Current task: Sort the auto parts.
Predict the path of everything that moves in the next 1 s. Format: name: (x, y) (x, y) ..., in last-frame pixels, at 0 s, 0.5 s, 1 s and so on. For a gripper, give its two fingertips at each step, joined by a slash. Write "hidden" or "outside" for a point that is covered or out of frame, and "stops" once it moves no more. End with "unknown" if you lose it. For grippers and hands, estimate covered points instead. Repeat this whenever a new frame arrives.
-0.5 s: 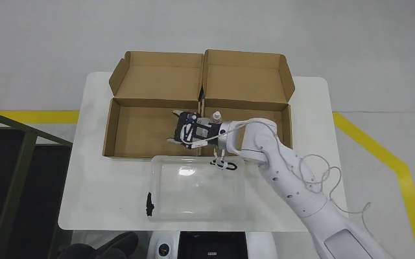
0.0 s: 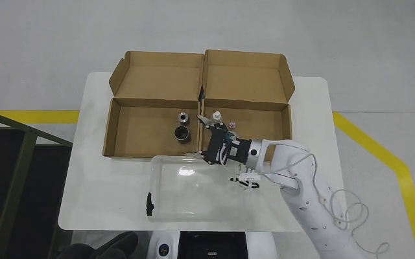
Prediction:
robot's right gripper: (186, 157)/(198, 117) (227, 149)/(246, 122) (268, 146)/(306, 121)

